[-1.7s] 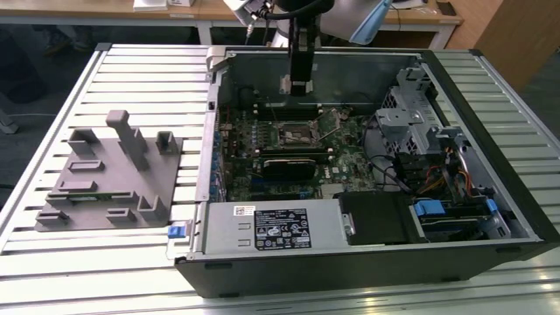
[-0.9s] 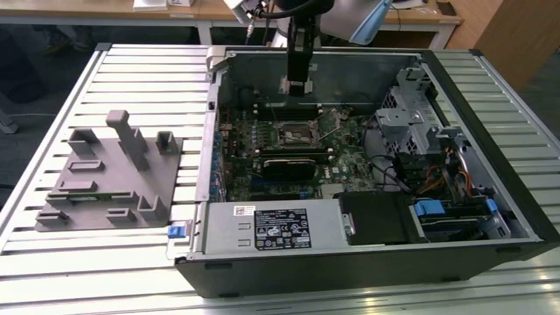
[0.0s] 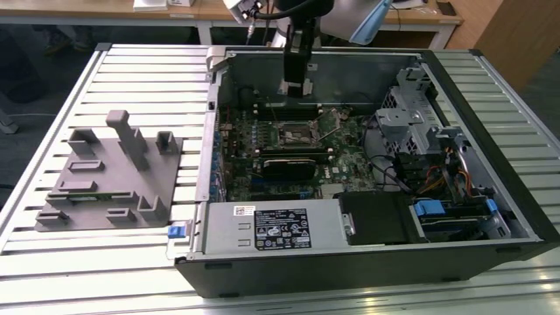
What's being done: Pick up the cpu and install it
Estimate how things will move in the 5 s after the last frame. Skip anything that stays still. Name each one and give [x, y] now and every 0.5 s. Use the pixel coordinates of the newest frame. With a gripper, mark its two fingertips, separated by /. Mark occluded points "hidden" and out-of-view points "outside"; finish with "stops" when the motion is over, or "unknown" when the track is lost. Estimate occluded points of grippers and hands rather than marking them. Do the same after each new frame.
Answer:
silver square CPU: [295, 87] [297, 88] [298, 90] [298, 92] [298, 94] [299, 96] [300, 97] [301, 99] stops
gripper: [295, 102]/[299, 85] [297, 104]/[300, 86] [298, 106]/[300, 88] [299, 109]/[299, 91] [299, 108]/[299, 91] [299, 110]/[298, 93] [301, 112]/[297, 96] [302, 114]/[298, 97] [305, 112]/[301, 96] stops

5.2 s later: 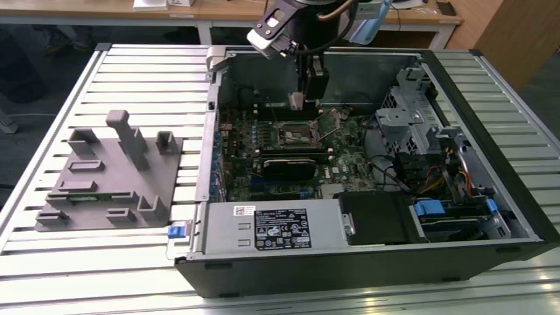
silver square CPU: [304, 101] [305, 103] [305, 105] [304, 107] [304, 109] [304, 110] [304, 112] [304, 113] stops
gripper: [307, 114]/[303, 97] [308, 115]/[304, 99] [307, 117]/[304, 101] [307, 119]/[303, 103] [306, 122]/[303, 106] [306, 123]/[303, 107] [306, 124]/[302, 108] stops

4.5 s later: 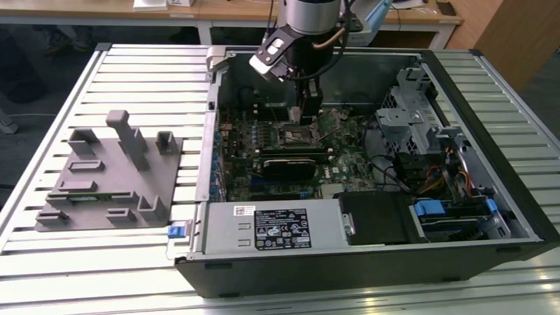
silver square CPU: [303, 115] [303, 116] [302, 118] [302, 120] [302, 122] [301, 123] [301, 125] [301, 126] stops
gripper: [305, 127]/[302, 111] [305, 128]/[302, 112] [304, 128]/[301, 113] [303, 131]/[300, 116] [304, 133]/[301, 117] [304, 135]/[300, 120] [303, 137]/[300, 122] [303, 138]/[300, 123] [302, 139]/[300, 124] stops

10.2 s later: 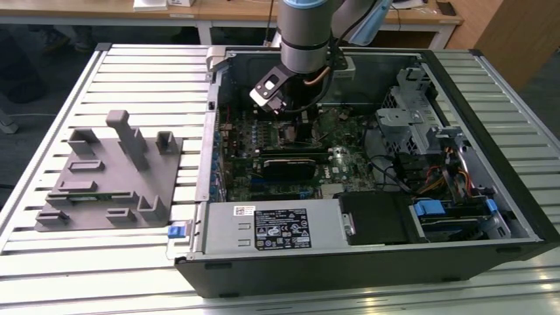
gripper: [300, 146]/[297, 129] [300, 146]/[297, 128] [300, 145]/[297, 128] [299, 145]/[297, 128] [299, 145]/[297, 128] [300, 143]/[297, 126] [300, 141]/[297, 124] [299, 137]/[298, 126] [299, 132]/[298, 129] stops

